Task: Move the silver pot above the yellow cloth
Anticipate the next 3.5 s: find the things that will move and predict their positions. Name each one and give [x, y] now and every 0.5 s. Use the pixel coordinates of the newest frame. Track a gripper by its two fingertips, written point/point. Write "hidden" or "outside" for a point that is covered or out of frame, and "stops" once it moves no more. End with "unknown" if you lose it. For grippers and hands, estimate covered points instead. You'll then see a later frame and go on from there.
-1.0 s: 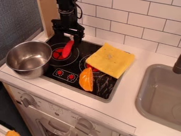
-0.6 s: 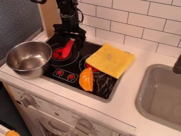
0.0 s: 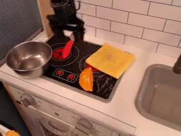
silver pot: [29, 59] [29, 59] [29, 56] [29, 58] [44, 46] [81, 46] [103, 46] [104, 48]
black robot gripper: [59, 38]/[79, 44] [38, 58]/[57, 62] [40, 70]/[53, 77] [44, 62]/[49, 66] [59, 46]/[62, 49] [95, 49]/[98, 51] [115, 51]/[120, 54] [113, 52]/[121, 56]

